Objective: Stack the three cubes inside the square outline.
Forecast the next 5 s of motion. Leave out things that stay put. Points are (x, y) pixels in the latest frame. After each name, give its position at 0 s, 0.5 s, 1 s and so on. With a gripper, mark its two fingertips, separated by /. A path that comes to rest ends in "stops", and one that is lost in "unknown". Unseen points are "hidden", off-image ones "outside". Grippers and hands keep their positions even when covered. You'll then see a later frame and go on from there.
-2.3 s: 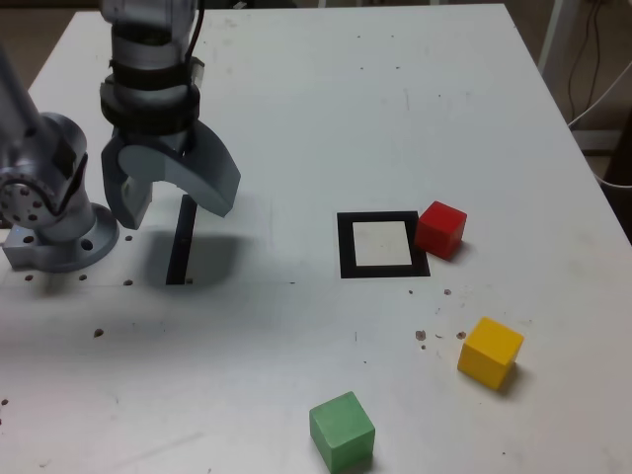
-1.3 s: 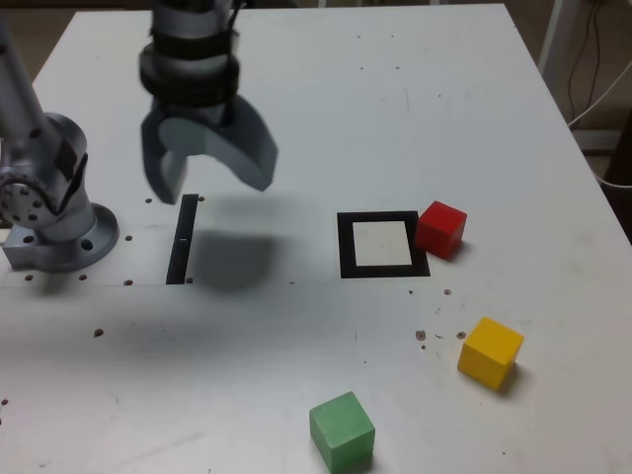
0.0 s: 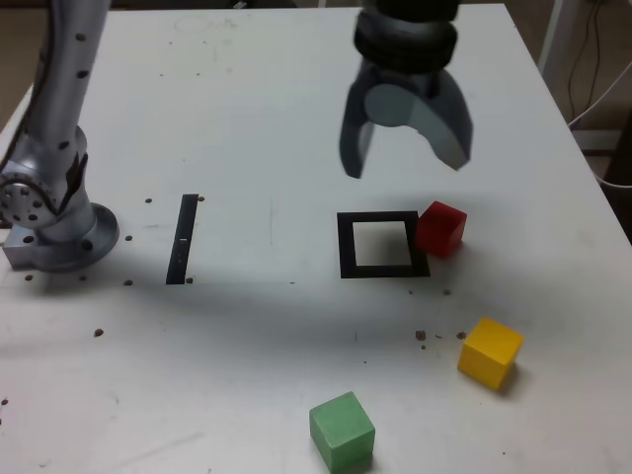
red cube: (440, 230) (440, 230) (440, 230) (440, 230) (440, 230) (440, 230) (436, 230) (424, 227) (403, 223) (382, 218) (378, 221)
gripper: (453, 190)/(364, 165) (479, 215)/(393, 184) (485, 228)/(401, 194) (489, 243)/(412, 195) (481, 264)/(413, 217) (447, 253)/(420, 234) (445, 253)/(418, 235) (440, 252)/(413, 234) (403, 229)/(372, 216) (393, 236)/(361, 228) (389, 239)/(357, 232)

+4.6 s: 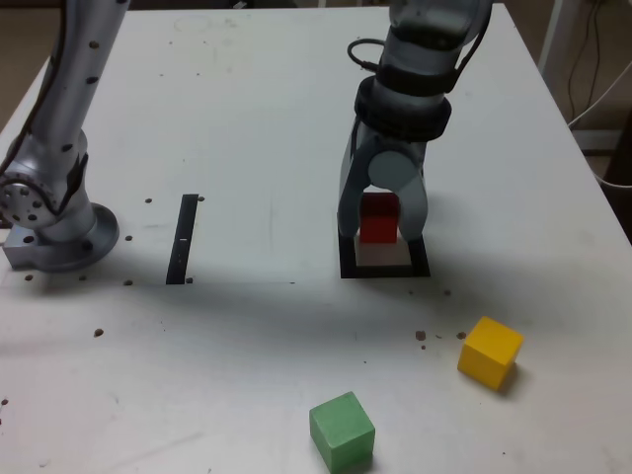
red cube: (378, 217) (378, 222) (380, 227) (385, 230) stops
gripper: (392, 238)/(360, 230) (389, 240)/(357, 233) (437, 255)/(360, 238) (436, 244)/(353, 227) (443, 202)/(354, 190) (465, 229)/(369, 208) (513, 314)/(407, 279) (546, 352)/(436, 313) (560, 380)/(454, 317) (548, 395)/(448, 330) (545, 409)/(458, 351)

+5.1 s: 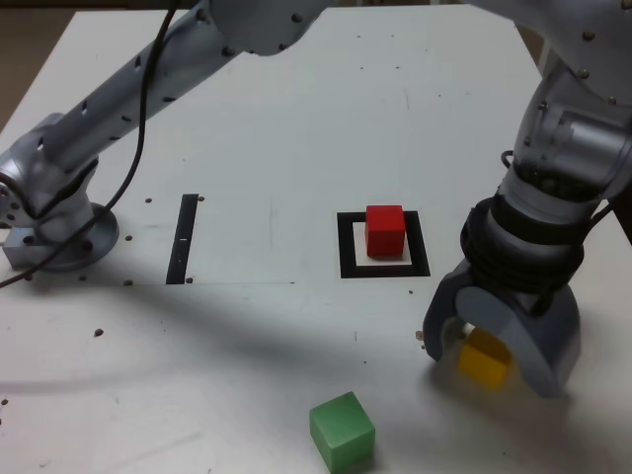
yellow cube: (490, 353) (476, 332) (455, 302) (434, 272) (376, 163) (380, 161) (386, 183) (387, 193) (390, 198) (392, 202) (392, 202)
gripper: (530, 403)/(457, 354) (485, 367)/(452, 345) (484, 368)/(451, 346) (453, 299)/(420, 281) (396, 181)/(361, 172) (395, 176)/(362, 171) (397, 200)/(365, 195) (398, 210)/(366, 205) (424, 216)/(368, 207) (445, 221)/(367, 208) (447, 181)/(356, 170)

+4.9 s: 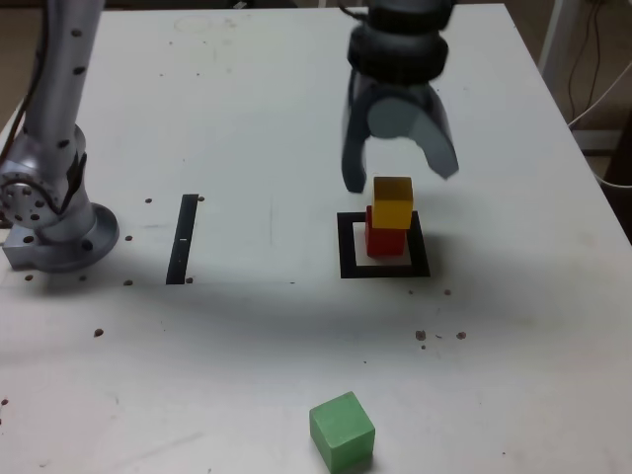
gripper: (451, 194)/(362, 182) (444, 174)/(350, 164) (422, 244)/(318, 217) (390, 372)/(279, 322) (398, 419)/(287, 360) (405, 449)/(317, 361) (396, 450)/(316, 360) outside/(311, 402) (347, 461)/(316, 423) (344, 461)/(315, 424) (337, 456)/(308, 419)

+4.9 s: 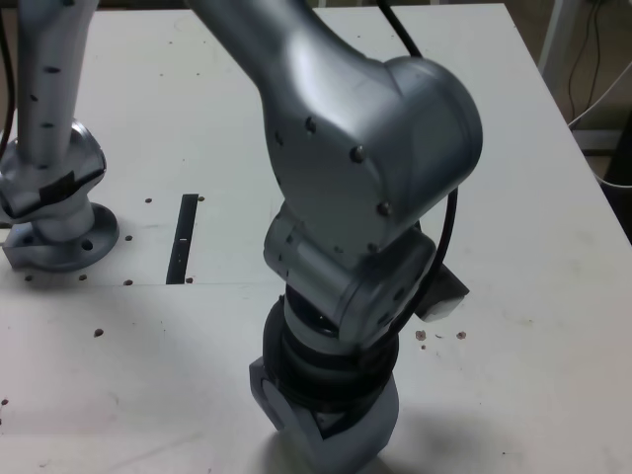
green cube: hidden hidden hidden (387, 166) (394, 169) (401, 172) stops
gripper: (340, 459)/(311, 423) (353, 355)/(317, 326) (380, 230)/(339, 216) (408, 189)/(369, 184) (410, 188)/(372, 183) (422, 196)/(384, 190) (425, 195)/(383, 189) (455, 201)/(373, 186) (459, 161)/(365, 149) (440, 153)/(345, 140) (311, 149)/(217, 135)

